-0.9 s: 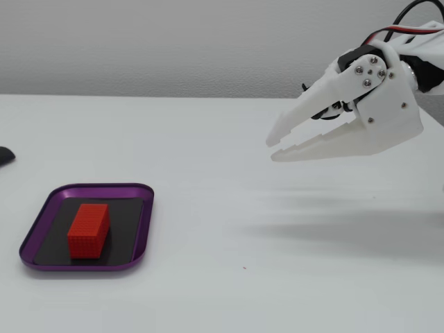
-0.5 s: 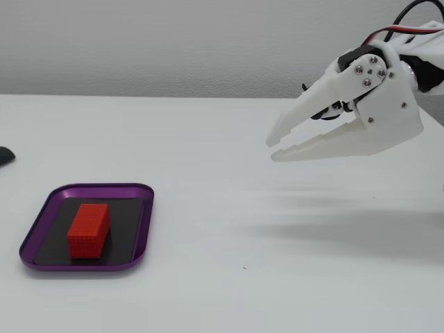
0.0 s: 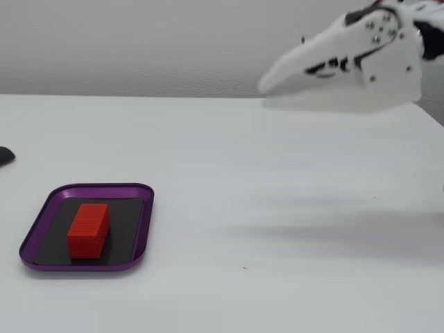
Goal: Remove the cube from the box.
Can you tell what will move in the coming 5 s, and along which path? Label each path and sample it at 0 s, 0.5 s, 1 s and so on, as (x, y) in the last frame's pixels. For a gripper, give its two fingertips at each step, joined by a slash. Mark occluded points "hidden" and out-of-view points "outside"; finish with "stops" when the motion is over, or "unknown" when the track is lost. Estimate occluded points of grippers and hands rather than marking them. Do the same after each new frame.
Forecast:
red block: (89, 231) (89, 231) (89, 231) (91, 231) (99, 232) (108, 232) (136, 189) (165, 146) (189, 122) (196, 171) (204, 220)
white robot gripper: (260, 90)/(263, 103) (168, 97)/(208, 130) (104, 156)/(165, 184) (57, 206)/(130, 228) (73, 217)/(130, 233) (89, 228)/(130, 238) (116, 184)/(157, 198) (142, 139)/(184, 157) (168, 111)/(210, 134) (187, 152)/(233, 177) (207, 192)/(256, 220)

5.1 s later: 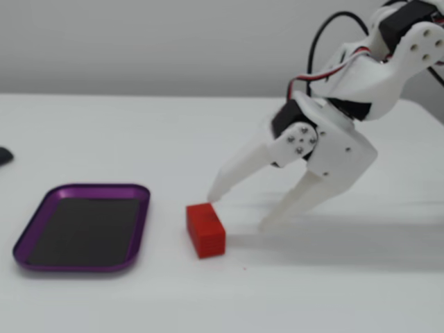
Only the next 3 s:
white robot gripper: (211, 200)/(260, 229) (235, 75)/(261, 120) (246, 17)/(263, 89) (243, 92)/(269, 156) (255, 126)/(271, 157) (264, 141)/(271, 157) (266, 144)/(271, 157)

